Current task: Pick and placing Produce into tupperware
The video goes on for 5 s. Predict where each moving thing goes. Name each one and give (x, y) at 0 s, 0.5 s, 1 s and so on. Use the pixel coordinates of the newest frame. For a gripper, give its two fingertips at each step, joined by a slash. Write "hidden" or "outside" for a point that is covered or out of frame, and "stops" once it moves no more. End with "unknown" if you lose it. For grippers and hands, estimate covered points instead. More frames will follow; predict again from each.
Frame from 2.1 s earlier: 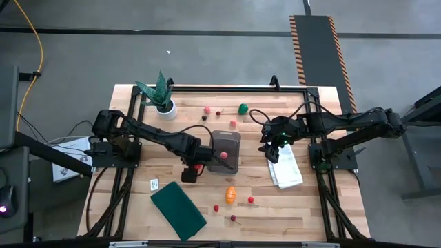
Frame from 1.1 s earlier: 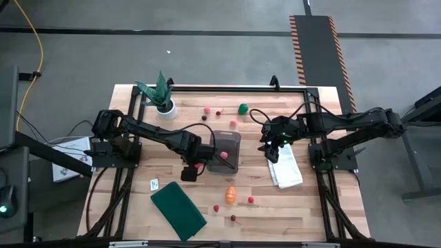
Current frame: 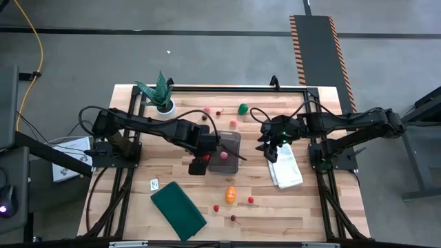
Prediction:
red tomato: (205, 154) (216, 144) (218, 134) (221, 134) (225, 136) (225, 139) (226, 139) (226, 139) (224, 146) (223, 150) (223, 150)
robot's left gripper: (207, 147)/(206, 160) (217, 138)/(217, 150) (219, 126)/(219, 138) (222, 130)/(223, 141) (223, 135)/(223, 146) (224, 138)/(225, 148) (224, 137)/(225, 147) (224, 136)/(225, 147) (225, 137)/(225, 148) (224, 138)/(225, 148) (221, 142)/(222, 149)
robot's right gripper: (256, 149)/(258, 142) (255, 149)/(256, 142) (256, 148)/(257, 141) (265, 136)/(267, 129) (267, 135)/(270, 128) stops

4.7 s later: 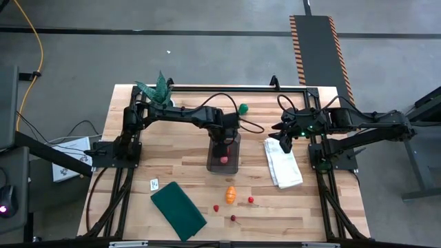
robot's left gripper: (223, 139)/(224, 149) (224, 140)/(224, 146) (223, 132)/(223, 135) (223, 121)/(223, 121) (213, 114)/(213, 114) (201, 110)/(201, 110) (189, 132)/(189, 132) (181, 146)/(181, 146) (176, 150)/(176, 150) (173, 151)/(173, 151) (171, 152)/(171, 152)
robot's right gripper: (268, 135)/(271, 128) (269, 135)/(271, 128) (269, 135)/(272, 128) (269, 135)/(272, 128) (269, 134)/(272, 127) (268, 133)/(272, 127) (259, 143)/(262, 137) (251, 168)/(254, 163) (254, 181)/(258, 176) (250, 192)/(256, 186) (250, 199)/(256, 194)

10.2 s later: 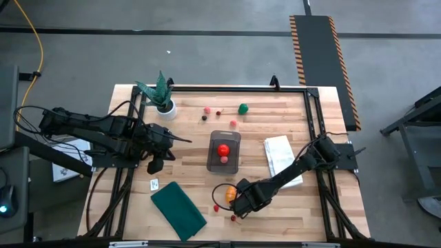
red cherry: hidden hidden hidden hidden hidden (240, 176) (243, 164) (239, 145) hidden hidden hidden
robot's right gripper: (248, 203)/(254, 197) (249, 202)/(252, 199) (249, 203)/(252, 199) (246, 197)/(250, 193) (238, 193)/(241, 189) (237, 189)/(239, 184) (245, 166)/(247, 161) (237, 148)/(239, 143) (230, 133)/(233, 128) (223, 133)/(225, 129) (218, 139)/(220, 135)

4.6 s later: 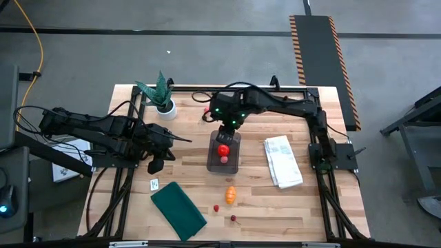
robot's left gripper: (175, 160)/(175, 160) (174, 161)/(174, 162) (174, 162)/(174, 162) (174, 162)/(174, 162) (174, 162)/(174, 162) (174, 162)/(174, 162) (174, 162)/(174, 162) (174, 162)/(174, 162) (177, 162)/(177, 162) (186, 144)/(186, 145) (192, 124)/(192, 124)
robot's right gripper: (223, 134)/(225, 130) (218, 140)/(219, 136) (219, 143)/(220, 139) (221, 147)/(223, 143) (220, 142)/(222, 138) (220, 142)/(222, 137) (223, 140)/(225, 134) (238, 133)/(240, 127) (240, 144)/(242, 137) (244, 130)/(248, 124) (242, 109)/(246, 104)

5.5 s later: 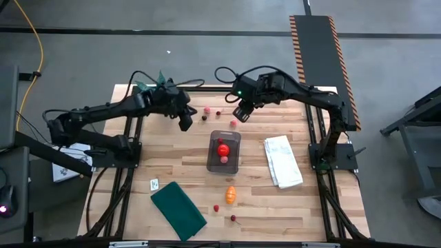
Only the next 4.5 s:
robot's left gripper: (197, 111)/(198, 111) (204, 107)/(206, 110) (204, 111)/(205, 114) (203, 113)/(205, 116) (200, 109)/(202, 111) (203, 109)/(205, 112) (201, 110)/(205, 114) (201, 115)/(204, 118) stops
robot's right gripper: (244, 104)/(248, 99) (251, 103)/(254, 97) stops

